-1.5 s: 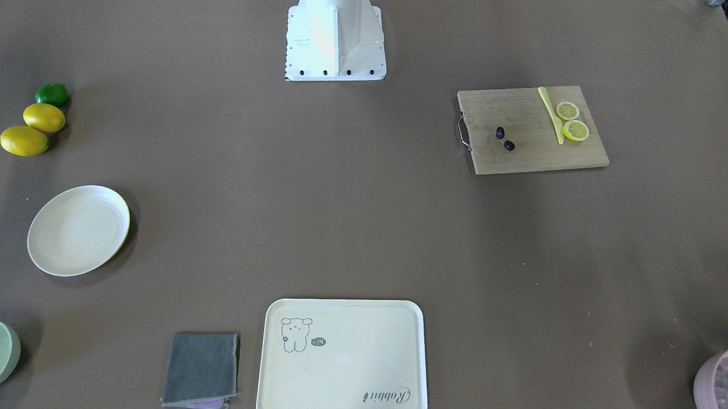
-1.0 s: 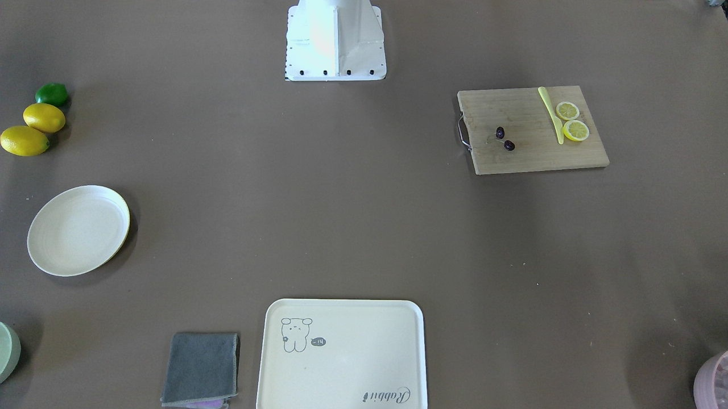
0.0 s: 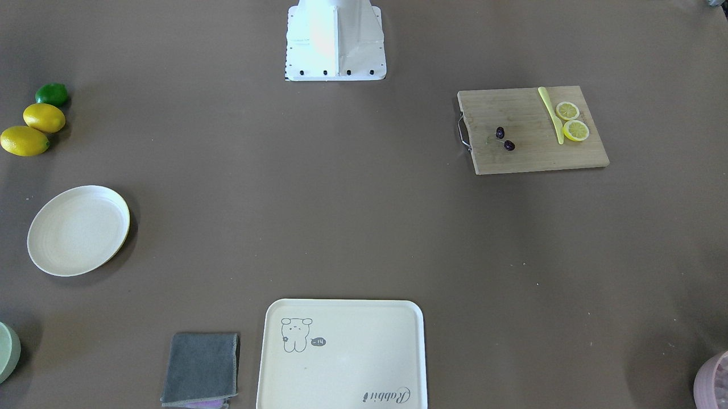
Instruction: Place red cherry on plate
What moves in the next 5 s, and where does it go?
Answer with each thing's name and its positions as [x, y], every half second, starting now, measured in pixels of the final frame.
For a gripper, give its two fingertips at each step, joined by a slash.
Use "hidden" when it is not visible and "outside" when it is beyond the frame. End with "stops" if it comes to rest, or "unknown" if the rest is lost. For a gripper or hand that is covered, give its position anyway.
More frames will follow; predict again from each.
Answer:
round white plate: [78, 231] [78, 231] [78, 231] [78, 231] [78, 231] [78, 231] [78, 231] [104, 222] [154, 221] [204, 219] [264, 206]
robot's right gripper: outside outside outside outside [15, 205]/outside [57, 219]/[30, 220] [49, 213]/[34, 213] [46, 215]/[44, 215] [70, 216]/[68, 216] [159, 210]/[158, 210] [269, 182]/[268, 182]

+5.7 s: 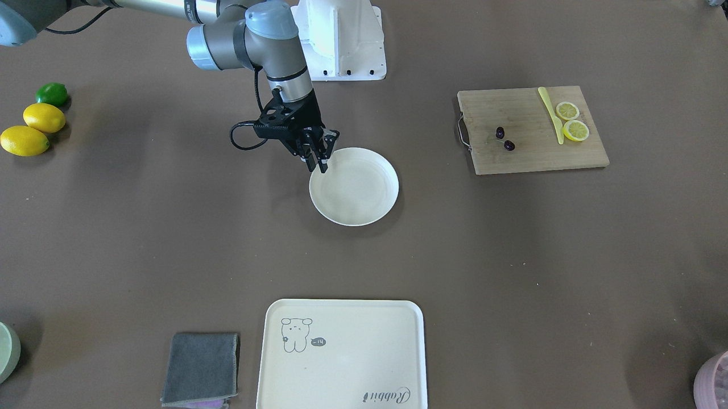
pair of dark red cherries: [502, 139] [502, 139] [502, 139] [502, 139] [502, 139] [502, 139] [500, 138] [498, 138] [465, 147] [413, 163] [380, 174]
robot's left gripper: outside outside [684, 140]/[651, 127] [598, 140]/[566, 129] [531, 136]/[499, 129] [515, 140]/[490, 135] [507, 139]/[490, 136] [498, 135]/[495, 135] [477, 132]/[474, 131] [415, 151]/[412, 150] [376, 174]/[372, 173]
robot's right gripper: [321, 171]/[316, 170] [313, 175]/[277, 171] [210, 191]/[165, 188] [72, 189]/[20, 191] outside outside outside outside outside outside outside

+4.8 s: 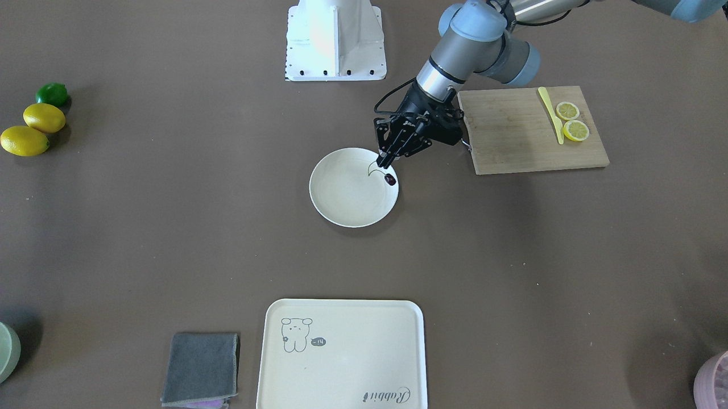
pair of dark red cherries: [383, 172] [376, 178] [369, 184] [362, 191] stops
robot's left gripper: [386, 165]/[382, 164] [382, 177]/[362, 172] [420, 169]/[381, 165] [561, 174]/[511, 170] outside/[692, 156] outside outside outside outside stops

